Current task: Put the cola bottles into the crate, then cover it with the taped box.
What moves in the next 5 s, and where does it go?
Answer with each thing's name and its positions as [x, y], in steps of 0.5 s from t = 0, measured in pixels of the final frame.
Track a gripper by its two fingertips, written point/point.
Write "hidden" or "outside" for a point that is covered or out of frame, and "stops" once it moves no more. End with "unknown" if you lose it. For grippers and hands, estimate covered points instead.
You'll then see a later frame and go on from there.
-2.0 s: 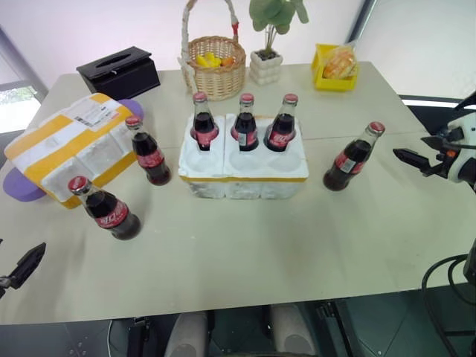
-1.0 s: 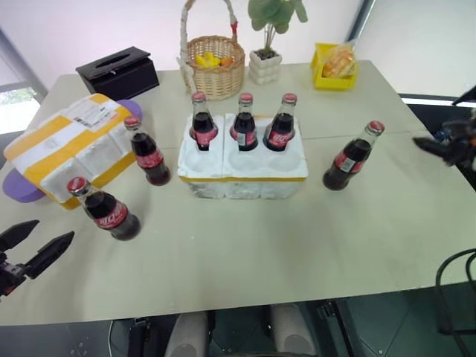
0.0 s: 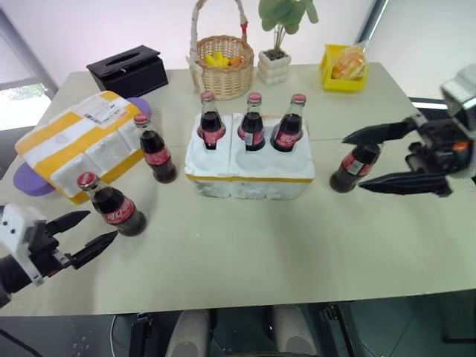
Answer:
glass cola bottle: [116, 208] [121, 204] [127, 192] [133, 178] [201, 116] [202, 129] [205, 118] [222, 115] [220, 123] [217, 146] [214, 154]
glass cola bottle: [156, 152] [162, 150] [164, 149] [166, 148] [170, 147] [167, 148] stops
glass cola bottle: [358, 161] [364, 163] [366, 164] [369, 164] [374, 167] [370, 165] stops
foam box with yellow tape: [86, 146] [92, 143] [94, 142] [97, 141] [103, 138] [98, 140] [98, 140] [98, 140] [98, 140] [98, 140] [94, 142]
left gripper: [91, 212]/[118, 231] [112, 193]/[141, 210] [130, 179]/[155, 196] [147, 167]/[168, 185] [212, 113]/[228, 129] [214, 123]/[228, 141] [216, 112]/[233, 128] [226, 107]/[247, 120] [221, 113]/[245, 125] [209, 102]/[239, 117] [151, 65]/[189, 84]
right gripper: [342, 141]/[357, 184] [320, 155]/[332, 196] [319, 154]/[329, 194] [319, 153]/[326, 193] [313, 152]/[318, 191] [313, 147]/[315, 184] [315, 141]/[316, 177] [313, 144]/[314, 180] [310, 152]/[311, 187] stops

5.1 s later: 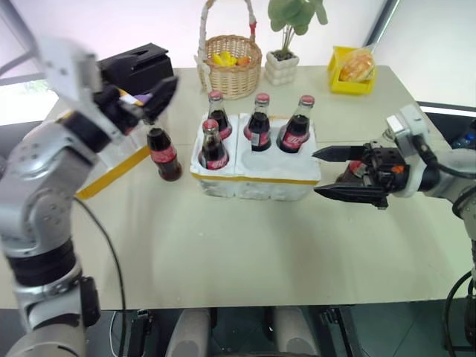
glass cola bottle: [163, 150] [162, 150] [163, 150] [163, 150] [161, 150] [151, 148] [155, 132] [197, 123] [243, 116] [270, 117] [264, 134]
left gripper: [137, 57]/[177, 77] [121, 97]/[159, 112] [134, 134]/[164, 148] [148, 143]/[176, 156] [154, 137]/[181, 145] [151, 134]/[174, 144] [165, 121]/[184, 139] [209, 114]/[226, 137] [253, 106]/[270, 125] [279, 106]/[297, 123] [269, 123]/[287, 137]
right gripper: [312, 155]/[313, 189] [315, 151]/[316, 185] [317, 144]/[319, 180] [317, 142]/[320, 179] [317, 141]/[319, 177] [316, 140]/[317, 176] [314, 141]/[315, 177] [315, 143]/[315, 178] [316, 145]/[315, 180] stops

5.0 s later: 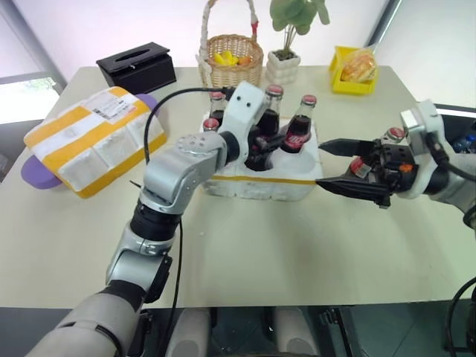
glass cola bottle: [264, 134] [258, 155] stops
glass cola bottle: [367, 164] [366, 164] [365, 164] [366, 164] [366, 164] [367, 162] [367, 161] [357, 134] [329, 122] [303, 146] [297, 156]
left gripper: [269, 123]/[287, 137] [260, 118]/[287, 141] [262, 65]/[290, 97] [234, 96]/[247, 132] [210, 134]/[214, 169] [208, 136]/[213, 171] [206, 138]/[212, 172] [204, 139]/[211, 173] [202, 138]/[210, 173] [201, 135]/[210, 170] [169, 138]/[183, 171]
right gripper: [318, 147]/[315, 181] [319, 146]/[316, 181] [351, 153]/[342, 181] [375, 164]/[360, 185] [385, 167]/[364, 179] [373, 162]/[354, 173] [361, 157]/[343, 167] [341, 135]/[325, 149] [312, 125]/[297, 145] [292, 140]/[278, 165] [311, 126]/[300, 157]

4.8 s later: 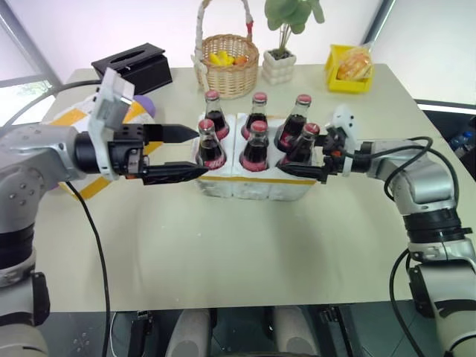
foam box with yellow tape: [90, 143] [89, 143] [90, 143] [90, 143] [91, 141] [93, 136] [83, 134] [67, 60] [166, 34] [254, 78] [263, 114]
left gripper: [200, 135]/[209, 170] [122, 142]/[144, 174] [56, 174]/[74, 202] [54, 167]/[64, 193] [60, 161]/[69, 182] [65, 156]/[72, 170] [50, 152]/[57, 165] [16, 74]/[24, 89] [94, 39]/[98, 56] [176, 68]/[177, 85] [202, 91]/[200, 107]
right gripper: [289, 137]/[276, 165] [345, 111]/[337, 145] [362, 95]/[359, 133] [361, 88]/[360, 127] [359, 88]/[358, 127] [357, 91]/[355, 130] [355, 94]/[352, 134] [358, 101]/[354, 138] [372, 111]/[365, 144] [376, 114]/[366, 145] [376, 116]/[367, 145]

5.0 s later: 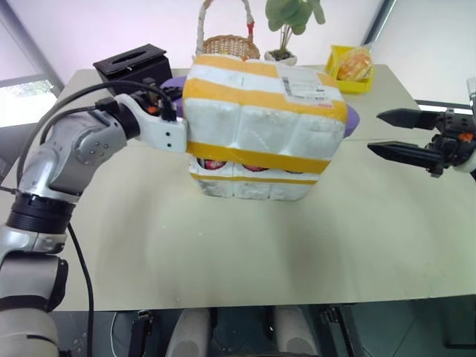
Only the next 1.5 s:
foam box with yellow tape: [263, 114] [260, 126] stops
left gripper: [202, 91]/[200, 107] [194, 112]/[196, 140] [165, 128]/[171, 163] [141, 146]/[157, 185]
right gripper: [376, 116]/[367, 145] [375, 130]/[364, 159] [374, 134]/[364, 162] [374, 138]/[365, 165]

